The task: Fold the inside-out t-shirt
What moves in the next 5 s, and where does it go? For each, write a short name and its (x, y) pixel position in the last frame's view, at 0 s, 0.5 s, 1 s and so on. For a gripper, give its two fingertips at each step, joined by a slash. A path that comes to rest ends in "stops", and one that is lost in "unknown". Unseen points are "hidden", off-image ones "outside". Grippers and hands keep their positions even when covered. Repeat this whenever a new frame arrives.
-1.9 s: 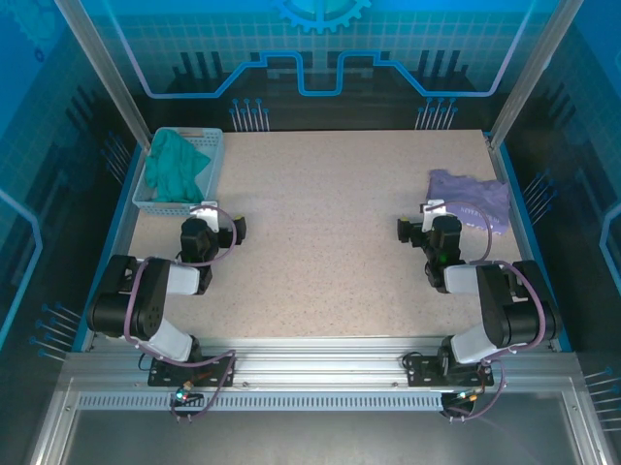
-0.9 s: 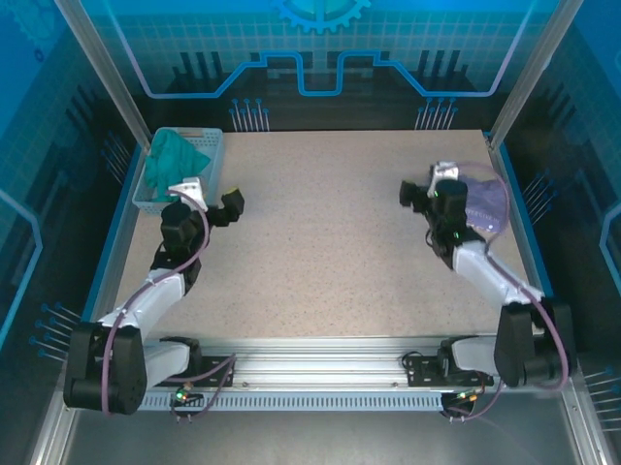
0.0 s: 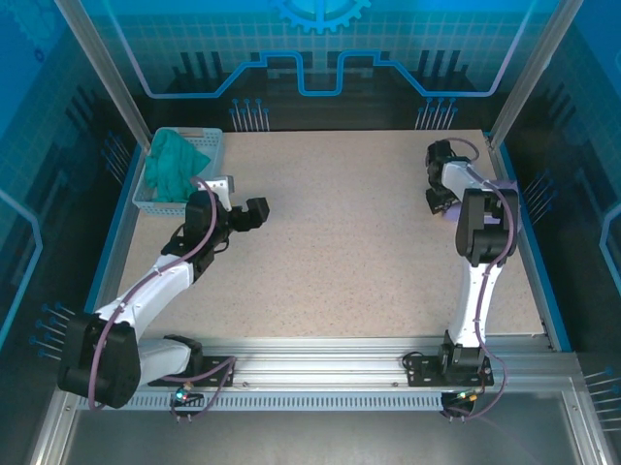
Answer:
teal t-shirt: (174, 168) (174, 168) (174, 168) (175, 169) (146, 53) (265, 172) (336, 243) (335, 243) (335, 230) (334, 198) (331, 204)
robot's left gripper: (233, 204)/(263, 201) (195, 190)/(226, 179) (154, 176)/(183, 162) (172, 175)/(173, 175) (146, 65)/(150, 64) (276, 143)/(279, 143) (276, 213)/(301, 212) (298, 262)/(311, 261) (301, 217)/(301, 217) (246, 117)/(246, 117) (263, 99)/(264, 99)
robot's right gripper: (442, 209)/(463, 200) (425, 200)/(451, 189) (360, 196)/(387, 185) (357, 198)/(383, 188) (370, 190)/(400, 178) (385, 194)/(419, 182) (352, 255)/(379, 248) (343, 272)/(360, 270) (363, 211)/(363, 211) (415, 123)/(416, 122) (385, 92)/(386, 92)

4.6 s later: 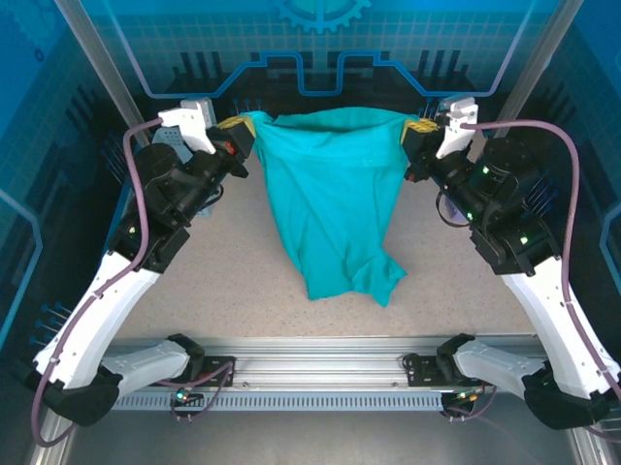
teal t-shirt: (334, 192) (330, 207) (326, 223) (324, 234) (329, 224) (334, 215) (326, 219) (318, 223) (310, 228) (310, 228) (310, 190)
robot's left gripper: (248, 118)/(248, 118) (257, 98)/(257, 98) (269, 274)/(281, 275) (279, 270)/(296, 273) (297, 251)/(308, 255) (282, 209)/(283, 209) (257, 244)/(257, 244) (255, 247)/(256, 247) (255, 247)/(256, 247) (255, 247)/(255, 247) (219, 181)/(219, 181)
robot's right gripper: (409, 123)/(409, 123) (384, 87)/(385, 87) (365, 214)/(366, 214) (364, 228)/(365, 228) (376, 225)/(376, 225) (398, 197)/(398, 197) (351, 230)/(352, 230) (351, 262)/(368, 251) (368, 256)/(384, 254) (367, 261)/(368, 261) (407, 158)/(407, 158)

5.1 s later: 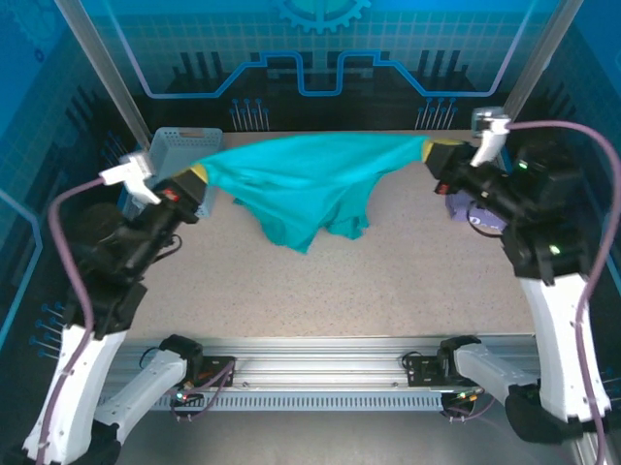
teal t-shirt: (310, 180) (312, 194) (311, 152) (314, 178) (315, 219) (314, 221) stops
robot's left gripper: (201, 166)/(202, 166) (208, 125)/(208, 125) (175, 46)/(175, 46) (249, 253)/(250, 253) (270, 269)/(287, 270) (348, 269)/(363, 285) (355, 273)/(359, 278) (350, 263)/(351, 263) (339, 229)/(340, 229) (330, 229)/(330, 229) (331, 231)/(332, 231)
robot's right gripper: (426, 143)/(427, 143) (440, 121)/(440, 121) (461, 45)/(461, 45) (408, 212)/(409, 212) (396, 231)/(396, 231) (397, 224)/(397, 224) (399, 223)/(400, 223) (401, 226)/(411, 228) (351, 277)/(370, 262) (319, 281)/(330, 268) (327, 252)/(337, 243)

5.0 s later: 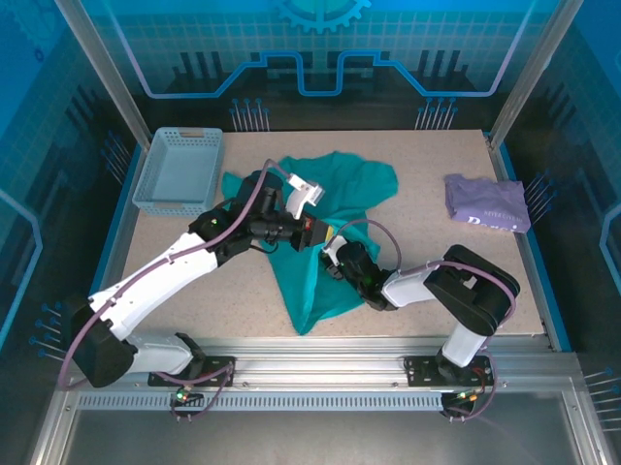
teal t-shirt: (314, 225) (317, 224) (319, 223) (321, 222) (321, 220) (322, 218) (326, 241) (334, 223) (340, 220) (343, 236) (341, 241)
robot's left gripper: (331, 231)/(332, 231) (342, 215)/(343, 215) (345, 208)/(345, 208) (322, 174)/(322, 174) (250, 167)/(251, 167) (246, 198)/(246, 198) (259, 226)/(273, 222) (306, 238)/(319, 239) (303, 246)/(317, 249) (316, 243)/(330, 244) (319, 236)/(319, 236)
robot's right gripper: (327, 251)/(337, 243) (320, 244)/(335, 232) (314, 235)/(336, 218) (322, 234)/(323, 233) (322, 229)/(323, 229) (326, 199)/(326, 198) (328, 206)/(328, 205) (332, 181)/(332, 181) (344, 176)/(344, 176) (346, 208)/(347, 208) (359, 186)/(359, 186)

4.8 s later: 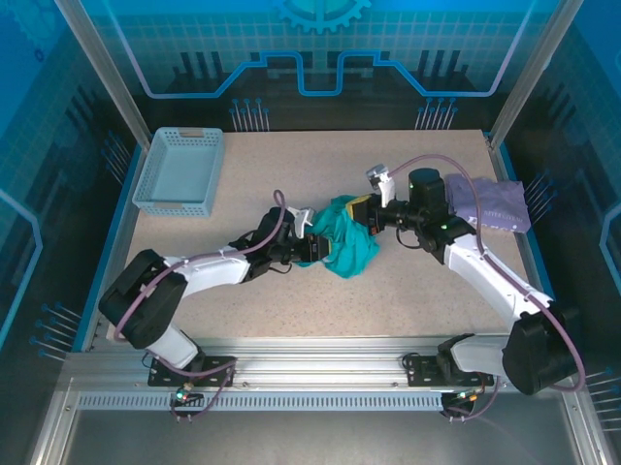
teal t-shirt: (344, 236) (337, 248) (332, 255) (332, 255) (323, 228) (311, 217) (299, 232) (291, 242) (298, 236) (307, 238) (306, 257)
robot's left gripper: (326, 247)/(330, 247) (298, 234)/(299, 234) (281, 254)/(293, 254) (298, 237)/(314, 242) (304, 222)/(304, 222) (267, 199)/(268, 199) (274, 191)/(274, 191) (277, 193)/(277, 193) (269, 194)/(269, 194) (243, 199)/(244, 199) (266, 230)/(266, 230)
robot's right gripper: (348, 206)/(348, 206) (365, 183)/(365, 183) (365, 230)/(365, 230) (365, 230)/(365, 230) (367, 192)/(367, 192) (372, 216)/(372, 216) (364, 251)/(372, 247) (309, 235)/(321, 221) (308, 222)/(309, 222) (352, 234)/(352, 233) (337, 258)/(349, 246)

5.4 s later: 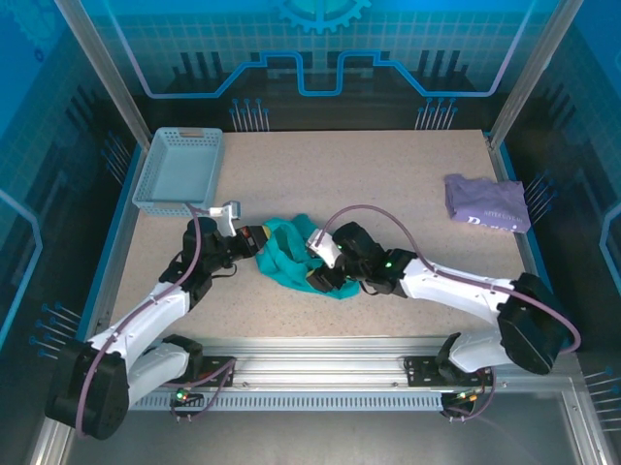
teal t-shirt: (304, 259) (312, 251) (322, 237) (317, 242) (315, 244) (312, 245) (311, 247) (339, 243) (347, 253) (340, 262) (340, 262)
robot's left gripper: (268, 230)/(268, 230) (269, 229)/(269, 229) (280, 232)/(280, 232) (260, 228)/(276, 231) (293, 220)/(301, 224) (300, 223)/(301, 223) (296, 225)/(296, 225) (284, 189)/(285, 189) (288, 200)/(288, 200) (289, 203)/(289, 203) (266, 198)/(266, 198)
robot's right gripper: (310, 274)/(322, 257) (324, 210)/(325, 210) (333, 168)/(333, 168) (308, 185)/(308, 185) (304, 184)/(305, 184) (324, 216)/(342, 207) (318, 273)/(323, 269) (377, 178)/(378, 178) (351, 244)/(358, 237) (321, 252)/(334, 232) (322, 226)/(322, 225)

